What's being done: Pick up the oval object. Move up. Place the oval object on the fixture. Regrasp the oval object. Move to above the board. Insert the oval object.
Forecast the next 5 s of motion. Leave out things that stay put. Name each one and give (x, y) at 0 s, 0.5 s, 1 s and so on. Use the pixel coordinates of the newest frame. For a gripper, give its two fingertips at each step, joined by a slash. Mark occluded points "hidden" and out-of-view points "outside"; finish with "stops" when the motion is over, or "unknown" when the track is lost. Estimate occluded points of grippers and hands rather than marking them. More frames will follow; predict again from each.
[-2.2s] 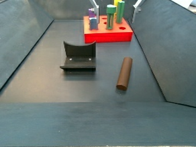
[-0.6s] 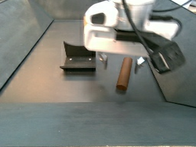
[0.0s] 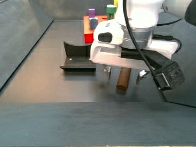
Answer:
brown oval peg: (125, 74) (125, 74) (125, 73) (125, 72) (125, 67) (127, 55) (129, 40) (127, 21) (114, 9) (99, 2) (86, 2)
gripper: (110, 78)/(135, 82) (111, 81)/(135, 84) (117, 81)/(128, 83) (117, 80)/(128, 81) (117, 77)/(128, 78) (118, 66)/(130, 68) (120, 52)/(133, 54) (123, 33)/(138, 35) (103, 13)/(118, 15) (92, 5)/(105, 7) (81, 4)/(95, 6)

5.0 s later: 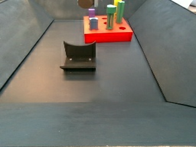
brown oval peg: (86, 2) (79, 10) (78, 13) (79, 22) hidden hidden (80, 47) stops
gripper: (81, 4)/(95, 6) (72, 19)/(85, 20) (71, 19)/(84, 19) (74, 35)/(85, 35) (75, 53)/(85, 53) (74, 59)/(84, 59) (66, 52)/(89, 52) (63, 37)/(88, 36) (74, 36)/(99, 35) (87, 36)/(113, 35) (99, 34)/(121, 36)

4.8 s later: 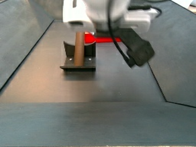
brown oval peg: (80, 47) (80, 47) (80, 47) (80, 47) (80, 47) (80, 47) (80, 47) (80, 47) (80, 47) (79, 45) (80, 40)
gripper: (96, 36)/(121, 36) (101, 31)/(121, 34) (103, 30)/(118, 34) (104, 31)/(115, 34) (106, 32)/(110, 33) (108, 33)/(110, 32) (100, 33)/(100, 32) (92, 33)/(90, 32) (87, 33)/(84, 32) (81, 34)/(78, 32) (82, 25)/(80, 23)

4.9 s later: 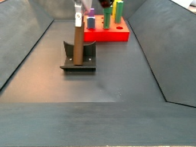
brown oval peg: (79, 43) (84, 29) (86, 17) (93, 8) (104, 4) (115, 1) (116, 0) (116, 0) (113, 0) (111, 0) hidden
gripper: (81, 27)/(79, 26) (86, 13)/(83, 10) outside outside outside outside outside outside outside outside outside

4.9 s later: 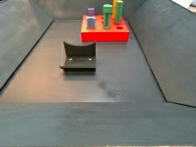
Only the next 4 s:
brown oval peg: hidden (108, 0) (109, 1) (106, 2) (106, 3) (105, 4) (105, 6) (104, 7) (104, 8)

